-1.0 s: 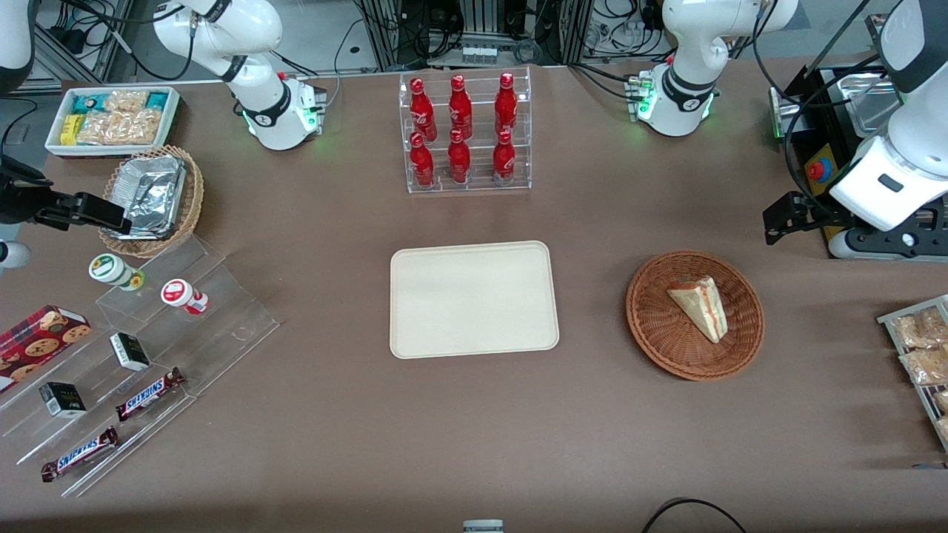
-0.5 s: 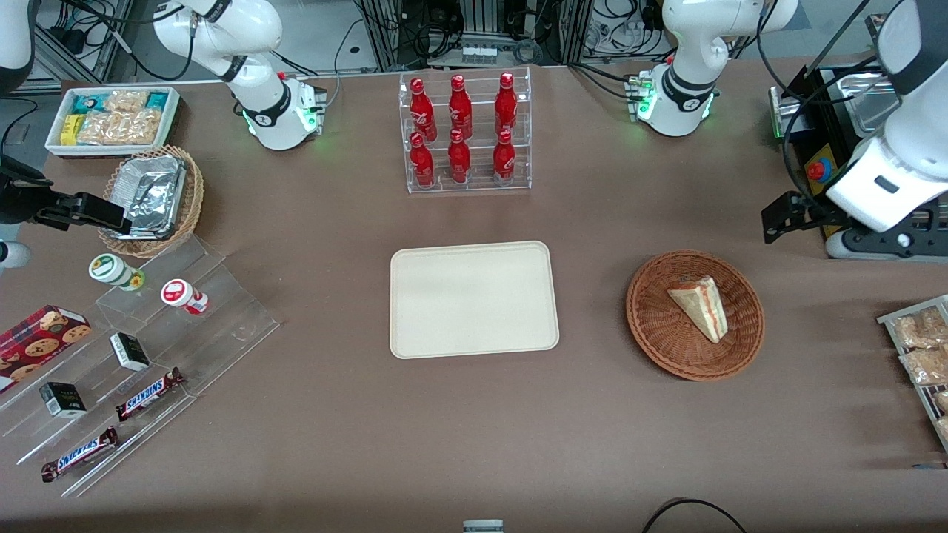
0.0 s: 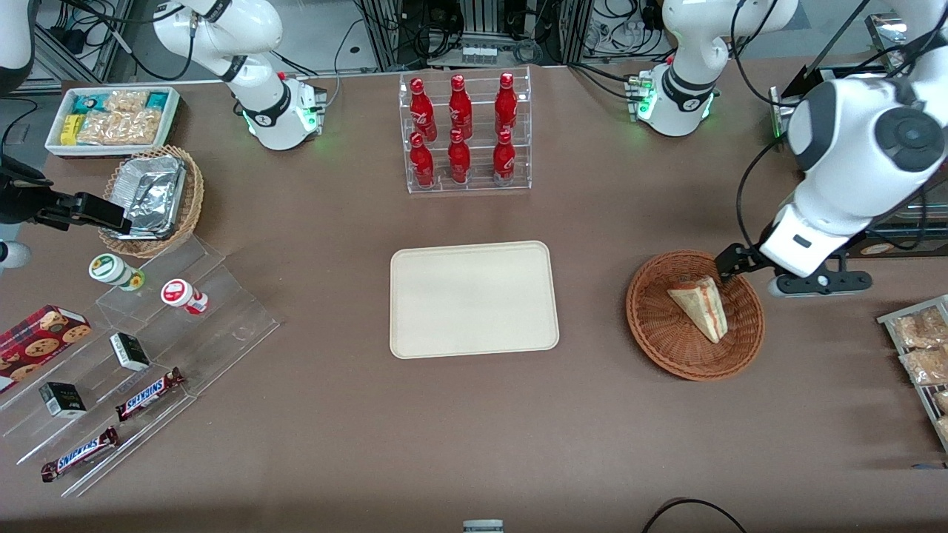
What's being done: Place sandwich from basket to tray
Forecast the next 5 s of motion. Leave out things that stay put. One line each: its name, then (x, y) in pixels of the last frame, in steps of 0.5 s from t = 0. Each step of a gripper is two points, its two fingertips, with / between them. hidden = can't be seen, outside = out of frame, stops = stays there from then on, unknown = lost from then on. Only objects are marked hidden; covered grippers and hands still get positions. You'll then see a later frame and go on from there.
triangular sandwich: (702, 306) (702, 306) (702, 306) (702, 306) (703, 307) (714, 307) (648, 288) (562, 279) (501, 280) (472, 283) (474, 287)
gripper: (724, 279)/(774, 276) (704, 282)/(747, 273) (694, 292)/(732, 279) (688, 300)/(722, 286) (694, 300)/(714, 292) (719, 293)/(726, 290) (674, 270)/(682, 268) (556, 251)/(563, 251) (475, 261)/(482, 261) (471, 268)/(477, 268) (471, 272)/(478, 272)

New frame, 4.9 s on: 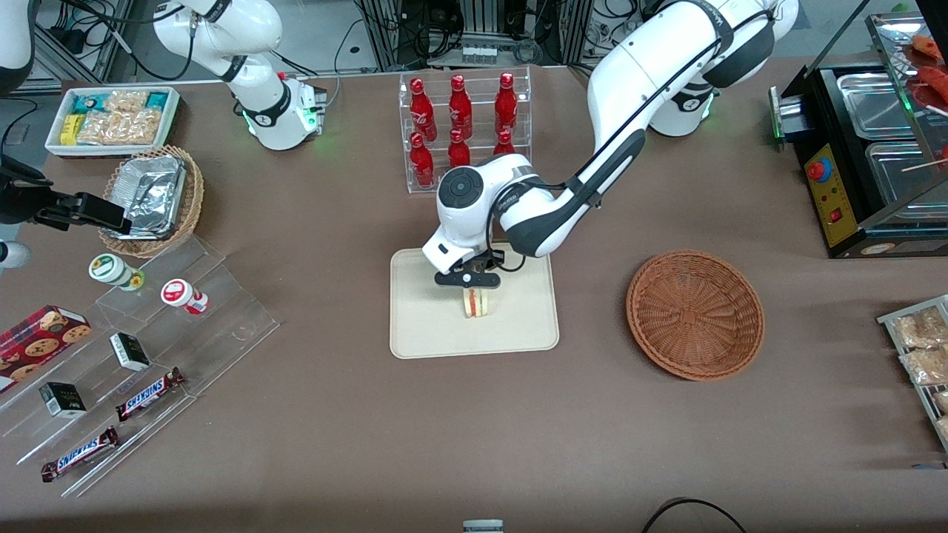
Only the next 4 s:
gripper: (472, 272)/(478, 272) (463, 273)/(484, 273) (460, 269)/(504, 266) (545, 278)/(595, 265) (645, 278)/(702, 269) (721, 261)/(781, 256) (749, 246)/(809, 242) (767, 248)/(826, 244) (776, 231)/(838, 228)

